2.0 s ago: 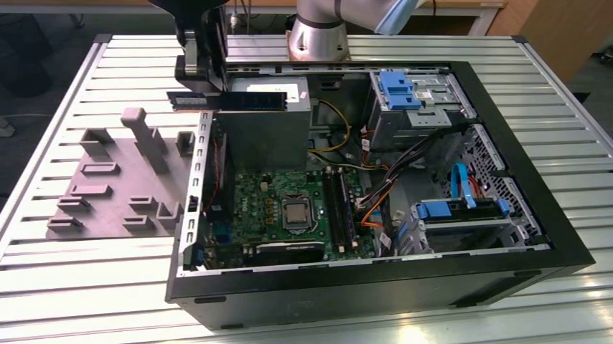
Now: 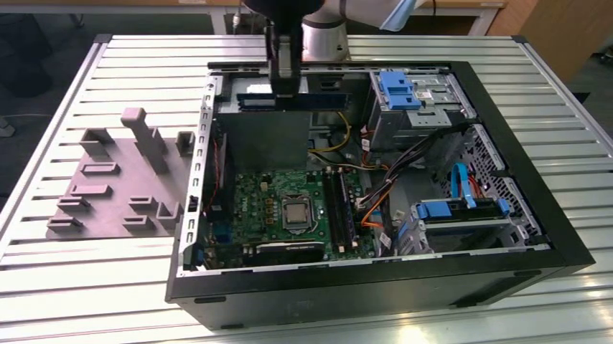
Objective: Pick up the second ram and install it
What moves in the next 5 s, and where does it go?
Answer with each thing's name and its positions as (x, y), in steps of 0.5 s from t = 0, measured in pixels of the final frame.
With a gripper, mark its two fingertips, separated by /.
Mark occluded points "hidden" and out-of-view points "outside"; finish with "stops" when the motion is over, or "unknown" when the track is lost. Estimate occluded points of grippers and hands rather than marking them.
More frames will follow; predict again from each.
blue RAM stick: (292, 102) (304, 103) (308, 103) stops
gripper: (286, 111)/(286, 113) (301, 111)/(301, 114) stops

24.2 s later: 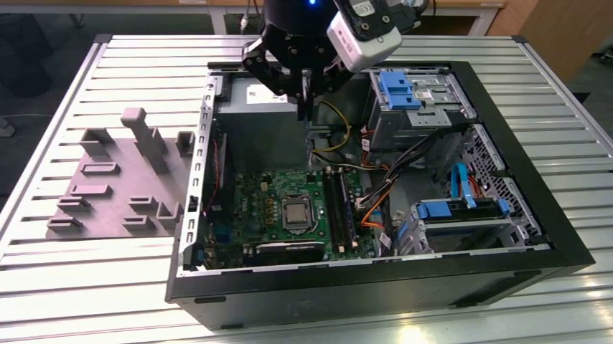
blue RAM stick: (306, 120) (313, 123) (318, 125) (319, 128) (319, 130) (319, 131) (319, 131) (320, 134) (321, 137) (322, 140) (323, 143)
gripper: (307, 122)/(304, 122) (312, 124)/(309, 124) (318, 126)/(314, 127) (318, 131)/(314, 131) (318, 133)/(314, 134) (318, 134)/(314, 134) (318, 134)/(314, 134) (318, 134)/(314, 134) (317, 139)/(314, 139) (320, 143)/(317, 143) (321, 143)/(318, 143)

